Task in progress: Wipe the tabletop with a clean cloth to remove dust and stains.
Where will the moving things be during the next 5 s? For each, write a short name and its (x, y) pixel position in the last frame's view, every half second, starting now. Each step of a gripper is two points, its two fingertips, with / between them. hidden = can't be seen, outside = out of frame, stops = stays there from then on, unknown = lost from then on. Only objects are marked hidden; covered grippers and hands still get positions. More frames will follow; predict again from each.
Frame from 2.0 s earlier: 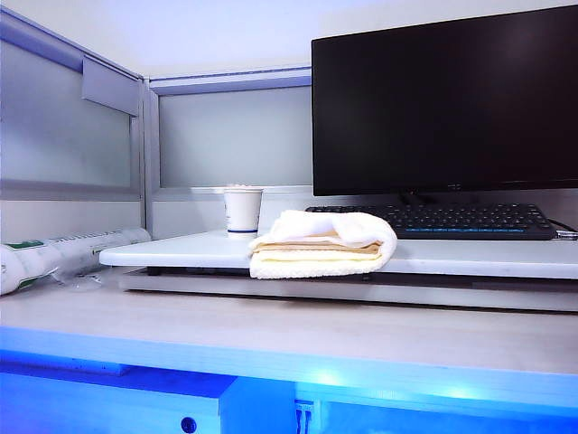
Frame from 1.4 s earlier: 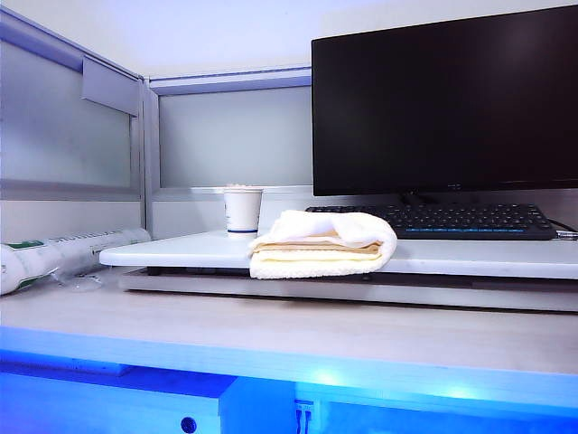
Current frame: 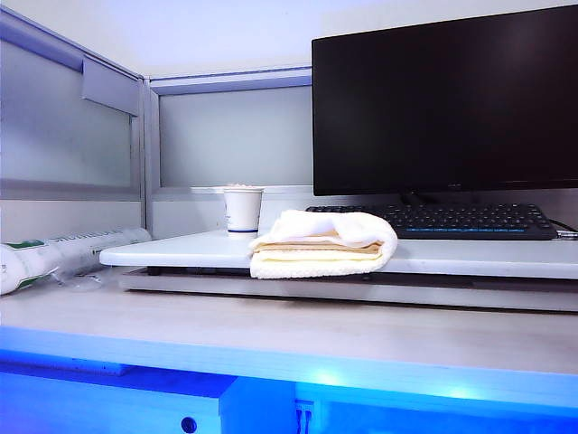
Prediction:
folded pale yellow cloth: (323, 245) (323, 245) (323, 245) (323, 245) (322, 241) (339, 240) (418, 239) (551, 238) (391, 236) (322, 238) (450, 237)
robot's right gripper: outside outside/(502, 53) (321, 137)/(371, 166) (318, 205)/(369, 220) (347, 241)/(351, 241) (367, 250)/(371, 251) (483, 257)/(487, 258) outside (390, 254)/(393, 254) (338, 252)/(341, 253) (491, 257)/(495, 258)

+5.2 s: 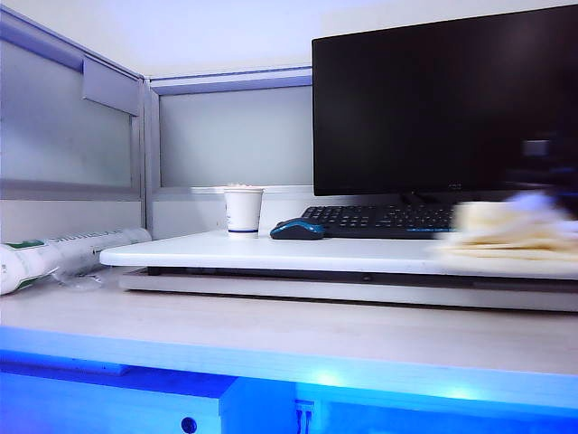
folded pale yellow cloth: (512, 237) (455, 237) (362, 237) (318, 238) (326, 243) (331, 245) stops
robot's right gripper: (573, 258)/(576, 259) (538, 256)/(543, 256) (353, 250)/(357, 251) (346, 251)/(354, 252) (326, 221)/(380, 233) (338, 93)/(392, 112) outside outside outside outside outside

